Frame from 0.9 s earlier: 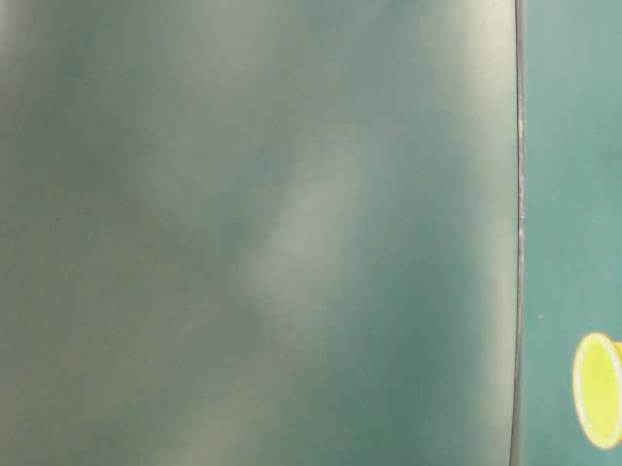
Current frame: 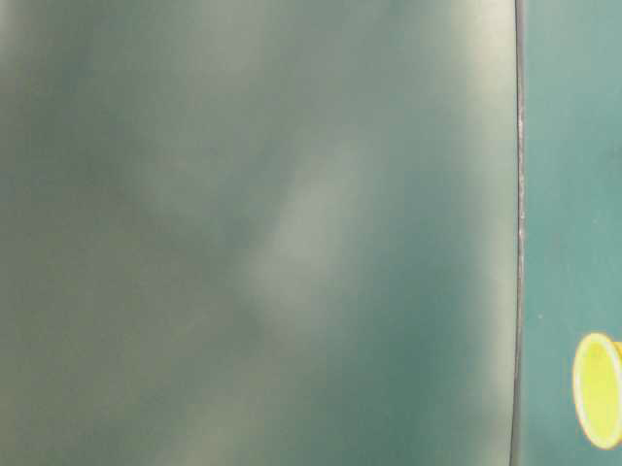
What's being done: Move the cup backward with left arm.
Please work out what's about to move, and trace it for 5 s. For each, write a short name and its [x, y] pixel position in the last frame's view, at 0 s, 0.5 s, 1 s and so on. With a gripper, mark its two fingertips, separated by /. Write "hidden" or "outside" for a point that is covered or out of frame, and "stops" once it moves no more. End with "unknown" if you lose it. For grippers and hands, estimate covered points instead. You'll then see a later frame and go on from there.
yellow plastic cup: [618, 390] [618, 390] [618, 390] [618, 390] [618, 390] [618, 389] [618, 382] [620, 371] [615, 363] [598, 354] [580, 348]
black robot gripper: outside outside outside outside [588, 447]/[620, 458] [600, 419]/[620, 425] [613, 390]/[620, 402] [617, 369]/[620, 380] [615, 361]/[620, 371] [597, 349]/[620, 347] [581, 338]/[613, 331]

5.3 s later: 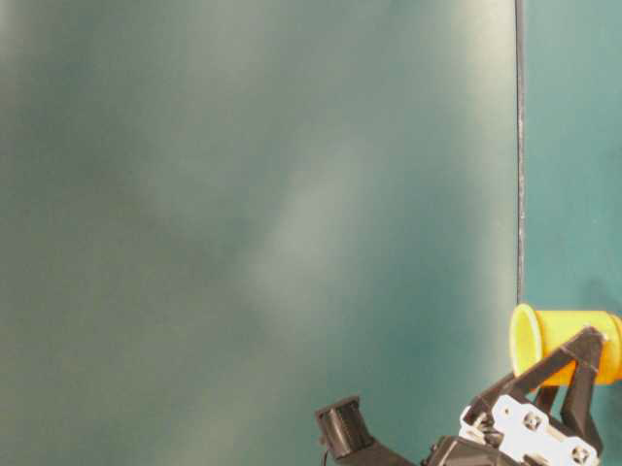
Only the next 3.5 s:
yellow plastic cup: [568, 348] [547, 336] [535, 332] [516, 336] [514, 338] stops
black robot gripper: [573, 332]/[599, 330] [548, 318]/[571, 317] [537, 314]/[556, 313] [520, 318]/[535, 317] stops

